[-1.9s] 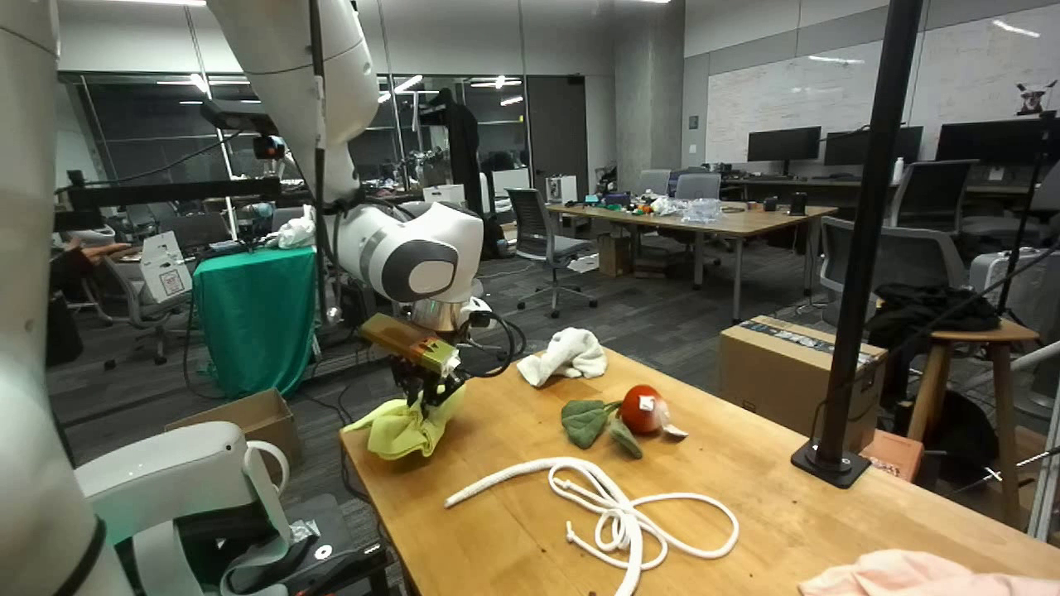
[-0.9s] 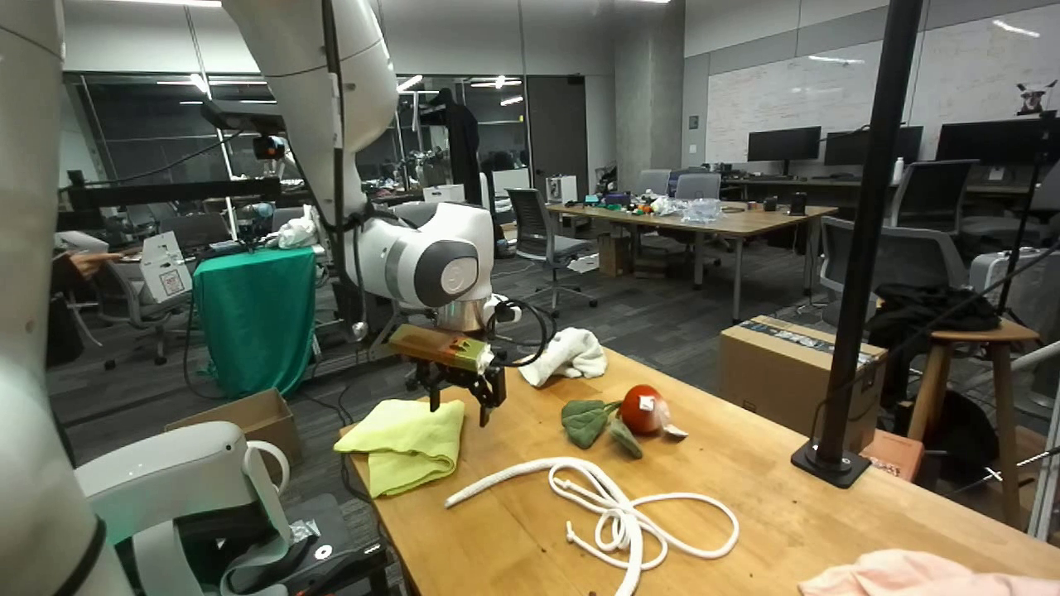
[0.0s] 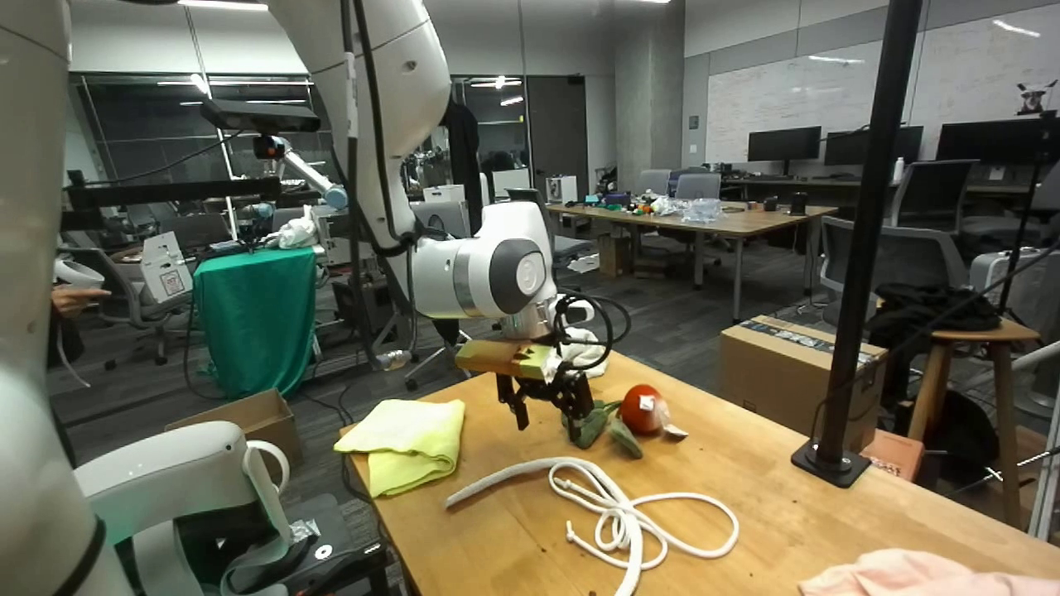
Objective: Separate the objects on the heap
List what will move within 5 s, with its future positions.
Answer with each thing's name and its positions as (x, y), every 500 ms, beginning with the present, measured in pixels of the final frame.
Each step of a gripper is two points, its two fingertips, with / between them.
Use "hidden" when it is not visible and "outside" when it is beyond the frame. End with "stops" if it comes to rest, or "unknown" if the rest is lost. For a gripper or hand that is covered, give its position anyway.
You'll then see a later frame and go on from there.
gripper: (574, 437)/(525, 427) (615, 461)/(568, 445) (624, 483)/(581, 463) (631, 491)/(590, 468) (628, 507)/(590, 480) (623, 522)/(587, 491) (615, 526)/(583, 492) (601, 539)/(575, 499) (596, 547)/(570, 502) (595, 546)/(574, 510) (591, 535)/(580, 517)

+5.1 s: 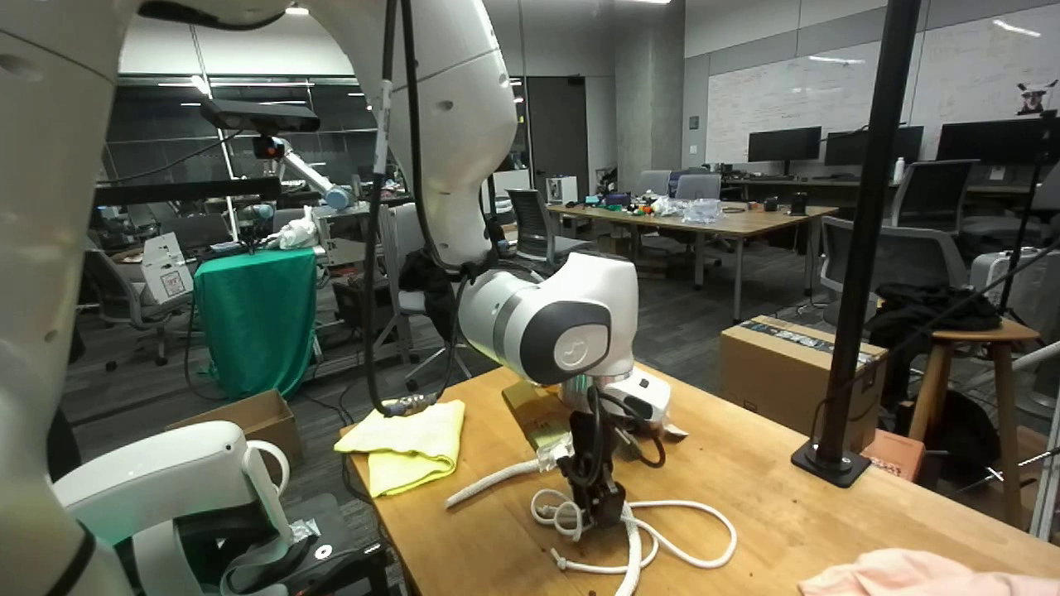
thin white rope: (626, 530) (621, 528) (634, 481) (648, 431) (669, 382) (696, 338) (723, 335) (779, 400) (787, 412) (798, 440) (808, 468)
thick white rope: (568, 515) (568, 515) (568, 515) (568, 515) (579, 514) (605, 513) (626, 512) (636, 518) stops
gripper: (589, 528)/(583, 518) (587, 510)/(582, 505) (605, 455)/(599, 451) (647, 381)/(640, 378) (702, 284)/(695, 281) (735, 210)/(727, 208) (746, 171)/(739, 169) (779, 157)/(773, 155) (814, 179)/(808, 176) (844, 255)/(837, 252) (867, 337)/(860, 334)

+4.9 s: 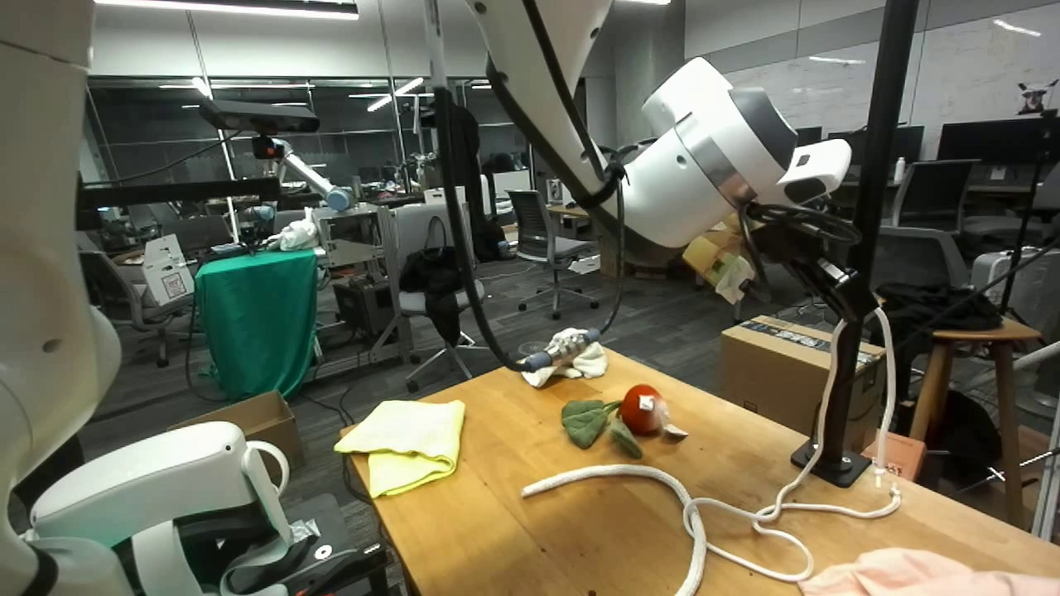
thin white rope: (807, 462) (813, 480) (819, 496) (821, 518) (810, 518) (797, 517) stops
gripper: (861, 321)/(855, 318) (887, 363)/(881, 359) (892, 379)/(883, 373) (896, 385)/(857, 364) (898, 414)/(842, 386) (841, 498)/(773, 460) (805, 576)/(721, 529) outside/(682, 552) outside/(641, 552) (685, 594)/(611, 543) outside/(608, 554)

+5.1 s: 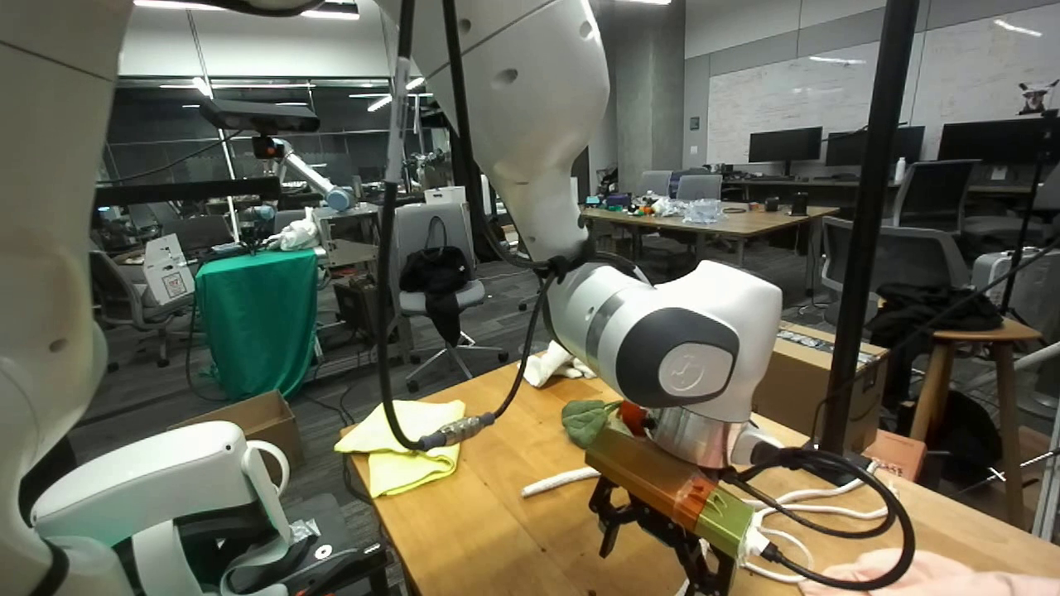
thin white rope: (793, 517) (793, 517) (793, 517) (794, 517) (797, 519) (802, 522) (807, 525) (814, 531) hidden hidden (775, 503)
thick white rope: (636, 518) (636, 518) (636, 518) (636, 520) (651, 527) (687, 542) (712, 551) (748, 564) (777, 576) (738, 566) (657, 543)
gripper: outside/(609, 557) outside/(615, 568) outside/(634, 584) outside outside (774, 594)/(761, 588) (783, 572)/(770, 566) (818, 571)/(803, 564) (870, 593)/(852, 584) (820, 591)/(804, 582) (646, 530)/(636, 524)

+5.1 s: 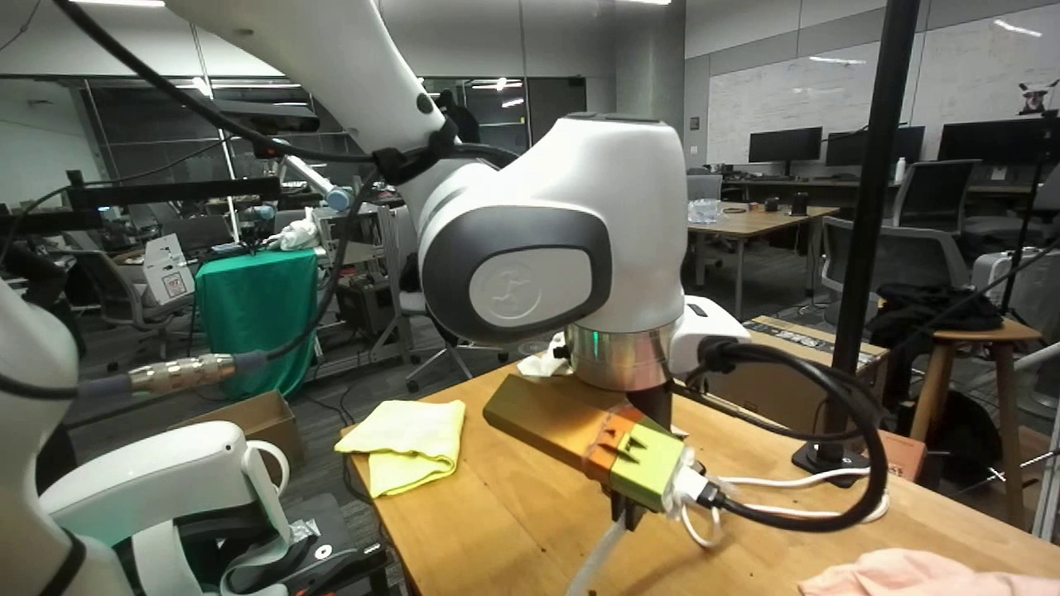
thin white rope: (775, 503) (755, 496) (755, 494) (757, 491) (764, 491) (776, 493) (806, 497) (853, 497) stops
thick white rope: (646, 540) (618, 515) (613, 502) (616, 472) (629, 428) (643, 382) (648, 348) (632, 357) (564, 401) (534, 443) (511, 488)
gripper: (634, 522)/(624, 517) (608, 483)/(599, 479) (628, 453)/(618, 449) (638, 418)/(627, 413) (653, 354)/(642, 351) (664, 287)/(653, 284) (672, 245)/(660, 242) (654, 254)/(642, 251) (600, 311)/(590, 306) (567, 363)/(558, 358) (540, 426)/(531, 420)

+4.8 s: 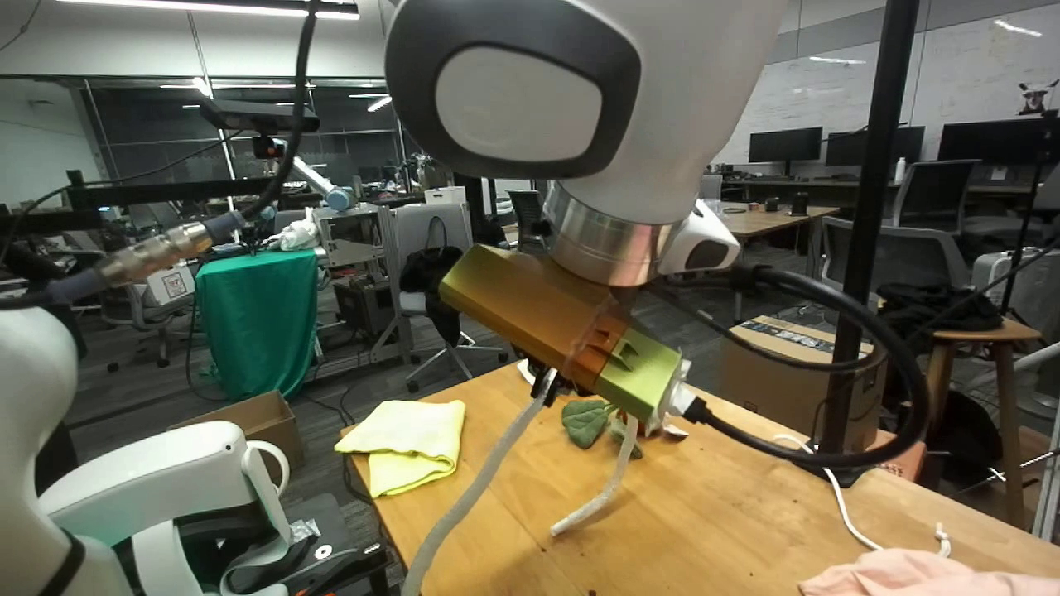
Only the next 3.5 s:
thick white rope: (525, 470) (493, 512) (502, 521) (532, 517) (543, 520) (560, 528) stops
gripper: (551, 401)/(542, 396) (530, 458)/(522, 452) (555, 482)/(548, 477) (596, 491)/(589, 485) (608, 498)/(600, 492) (651, 530)/(604, 497) (688, 536)/(610, 491) (654, 436)/(567, 408)

